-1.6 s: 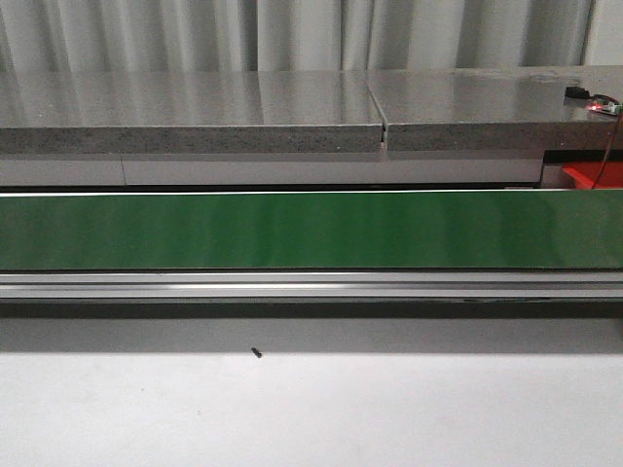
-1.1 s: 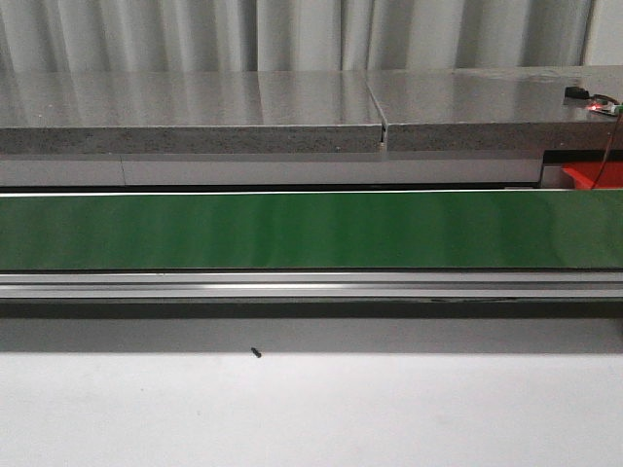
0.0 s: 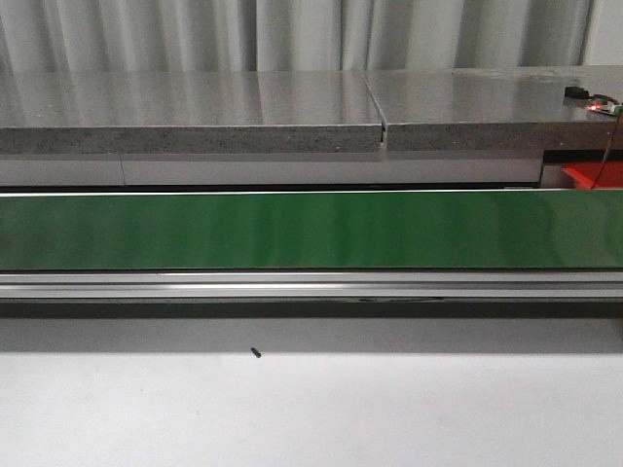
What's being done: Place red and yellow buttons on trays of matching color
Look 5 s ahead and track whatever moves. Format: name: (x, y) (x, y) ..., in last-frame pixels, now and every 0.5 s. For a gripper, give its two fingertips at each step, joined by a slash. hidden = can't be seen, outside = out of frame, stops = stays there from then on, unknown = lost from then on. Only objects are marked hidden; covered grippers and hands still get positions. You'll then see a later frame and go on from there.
red push button: hidden hidden hidden hidden hidden (4, 199) (17, 195) (36, 192) (65, 192) (93, 192) (122, 192)

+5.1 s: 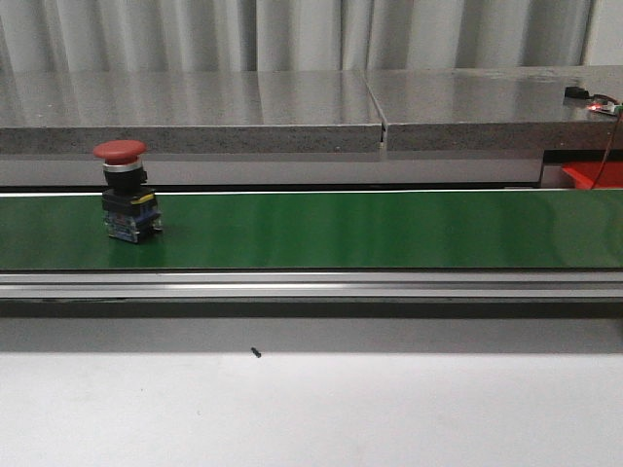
red push button: (128, 192) (158, 191) (186, 191) (214, 191) (243, 191) (272, 191) (301, 191) (333, 190) (363, 189) (392, 189) (419, 189)
yellow push button: hidden hidden hidden hidden hidden hidden (8, 199) (26, 195) (54, 195) (81, 195) (106, 194)
robot's right gripper: outside outside outside outside outside outside outside outside outside (465, 126)/(533, 130) (400, 149)/(452, 148)

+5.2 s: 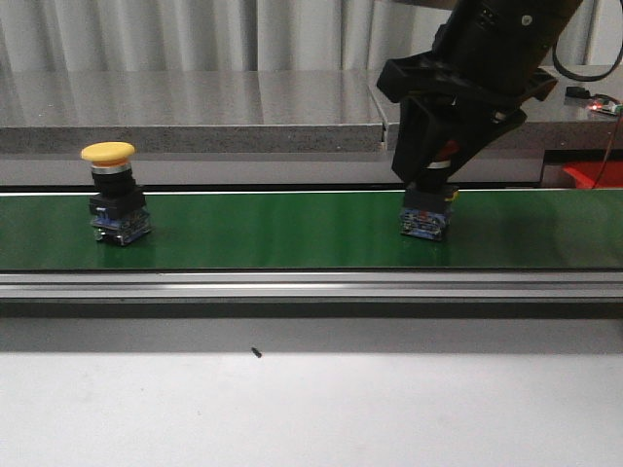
red push button: (430, 189) (475, 120) hidden hidden hidden hidden hidden hidden hidden hidden hidden
yellow push button: (116, 194) (144, 194) (170, 193) (202, 193) (233, 193) (264, 193) (294, 193) (322, 192) (353, 192) (383, 192) (410, 185)
robot's right gripper: (407, 164)/(443, 162) (449, 104)/(480, 105) outside outside outside outside outside (573, 92)/outside (421, 147)/(476, 147) (377, 157)/(429, 156) (376, 165)/(407, 164)

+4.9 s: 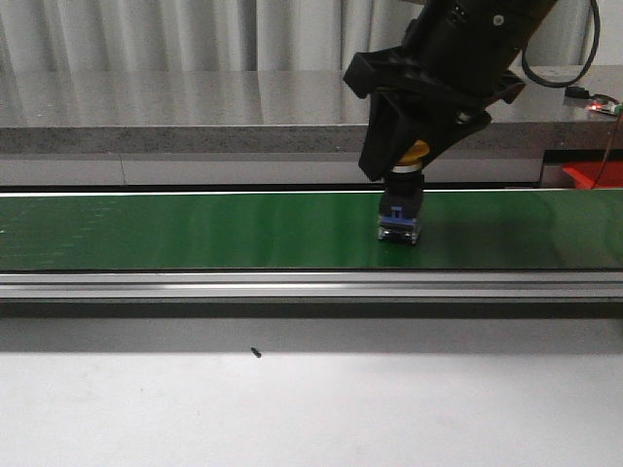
yellow push button: (402, 192) (442, 158) hidden hidden hidden hidden hidden hidden hidden hidden hidden
robot's right gripper: (375, 163)/(406, 162) (414, 126)/(446, 129) outside outside outside outside outside outside outside outside outside

